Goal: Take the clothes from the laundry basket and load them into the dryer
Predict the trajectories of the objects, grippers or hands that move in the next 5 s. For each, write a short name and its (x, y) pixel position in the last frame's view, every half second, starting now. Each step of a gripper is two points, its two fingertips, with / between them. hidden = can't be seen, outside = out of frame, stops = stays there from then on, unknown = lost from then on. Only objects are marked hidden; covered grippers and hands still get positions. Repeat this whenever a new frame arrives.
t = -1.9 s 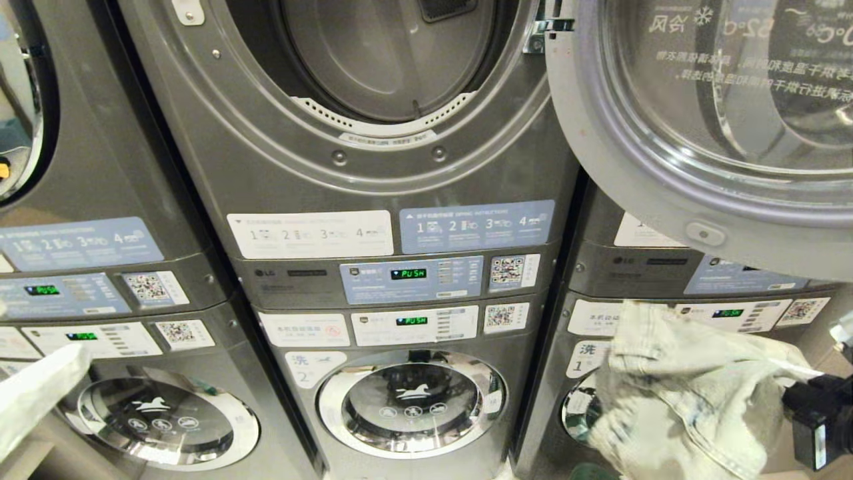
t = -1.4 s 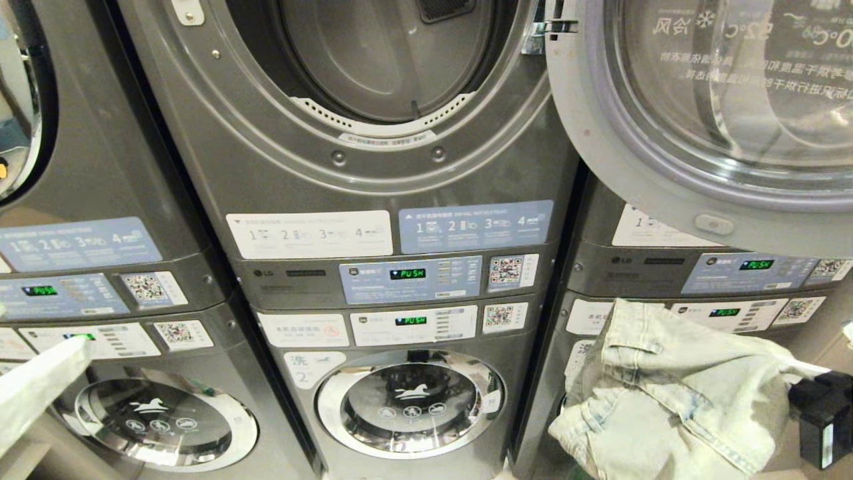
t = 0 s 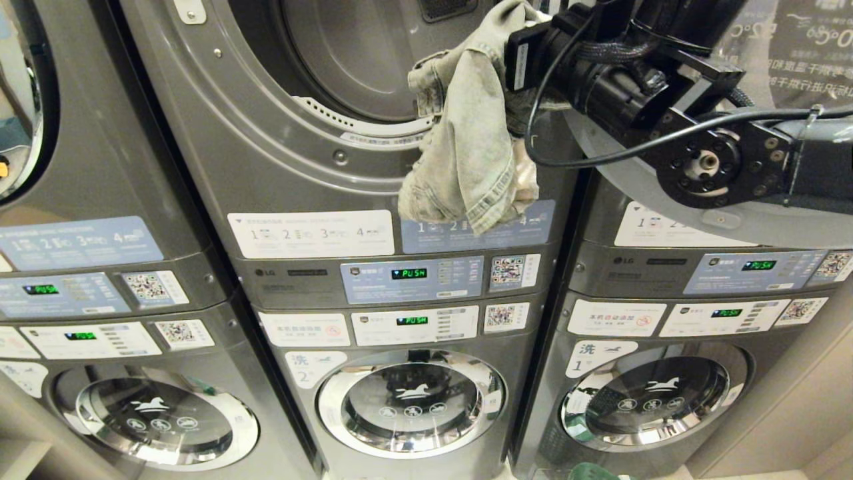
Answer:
light denim garment: (473, 120) (456, 126) (446, 134) (443, 130) (441, 132) (448, 132) (441, 132) (450, 120) (477, 104) (503, 76) (491, 95)
round glass dryer door: (753, 61) (753, 61) (753, 61) (753, 61) (754, 61) (768, 61) (802, 61) (819, 66) (837, 102) stops
robot's right gripper: (512, 11)/(519, 9) (477, 27)/(483, 25) (477, 27)/(483, 25) (476, 17)/(482, 16) (469, 21)/(476, 19) (467, 24)/(474, 23) (468, 23)/(475, 21) outside outside outside outside

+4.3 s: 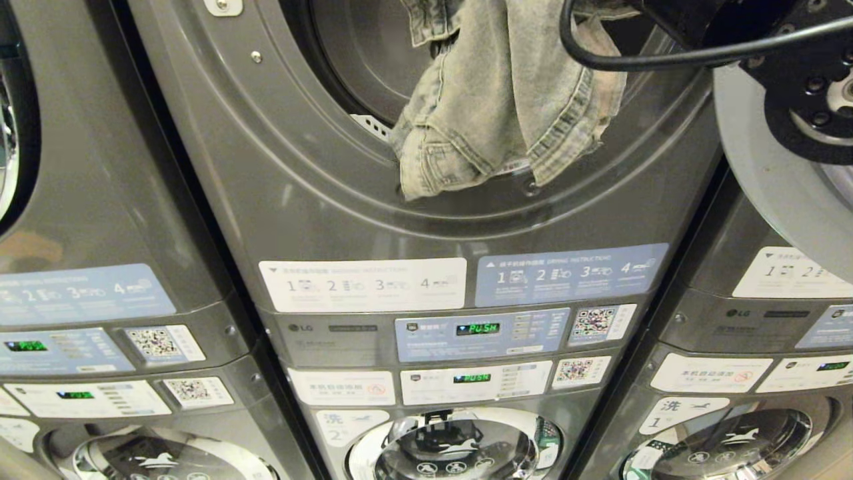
light denim garment: (507, 69) (495, 89) (485, 104) (487, 102) (494, 92) (489, 98) (483, 104) (480, 111) (482, 119) stops
round glass dryer door: (833, 107) (833, 107) (833, 107) (837, 113) (845, 127) stops
robot's right gripper: outside outside outside outside outside outside outside outside outside (484, 28)/(566, 6) outside

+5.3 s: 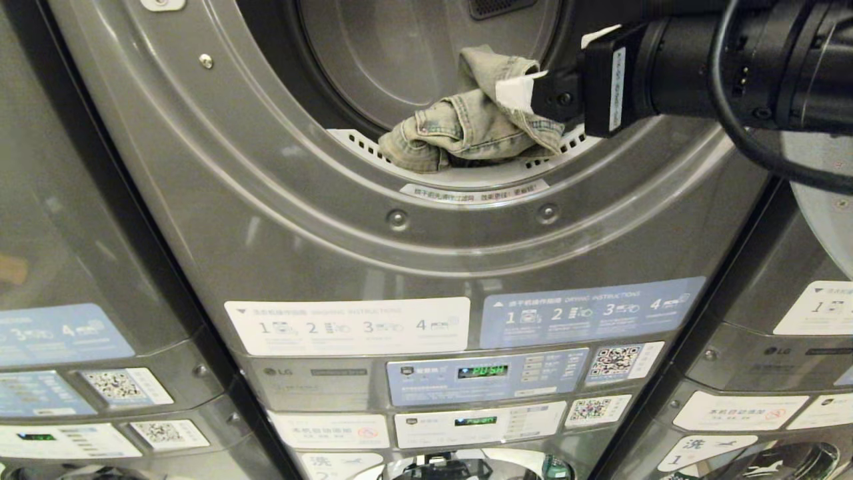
robot's right gripper: (492, 74)/(583, 35) (459, 113)/(543, 71) (416, 26)/(506, 4) outside (607, 161)/(702, 114) (658, 330)/(663, 325) outside outside outside outside outside

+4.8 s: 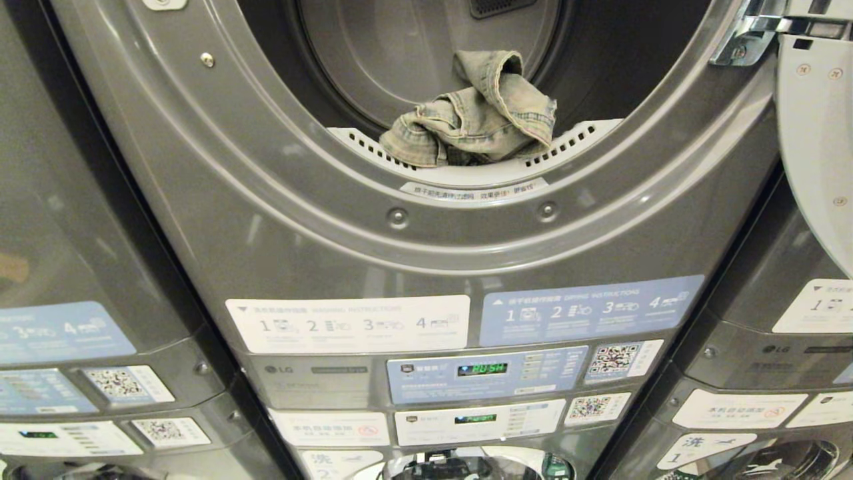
light denim garment: (475, 113) (472, 102) (469, 93) (469, 93) (469, 92) (469, 92) (469, 92) (465, 92) (441, 92) (384, 93) (327, 94)
round glass dryer door: (845, 125) (825, 92) (800, 73) (798, 72) (797, 71) (797, 71) (797, 71) (795, 71) (778, 71) (738, 71) (693, 71)

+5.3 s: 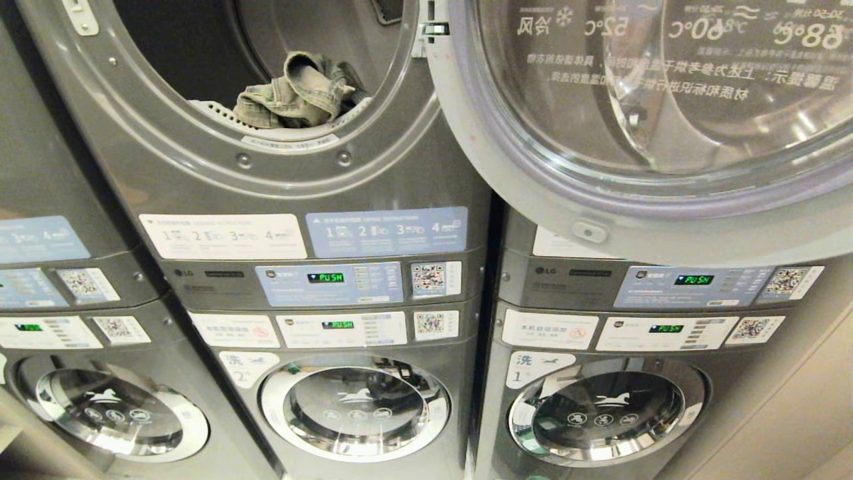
light denim garment: (296, 95) (270, 95) stops
round glass dryer door: (666, 71) (641, 71) (640, 71) (640, 71) (640, 71) (640, 71) (640, 71) (640, 77) (642, 87) stops

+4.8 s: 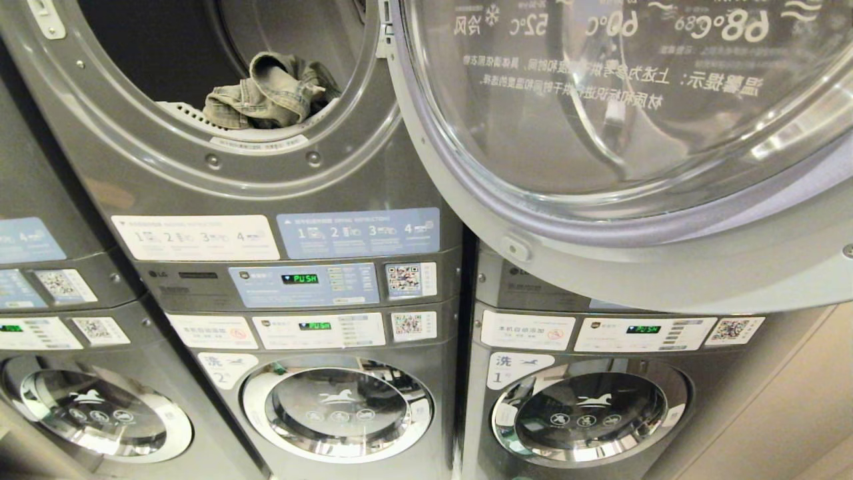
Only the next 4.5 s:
round glass dryer door: (644, 92) (642, 93) (637, 113) (630, 135) (617, 167) (608, 173) (614, 170) (619, 168) stops
robot's right gripper: outside outside outside outside outside (532, 5)/(533, 6) (474, 257)/(476, 255) (476, 276)/(478, 274) (485, 274)/(487, 272) (496, 282)/(498, 280)

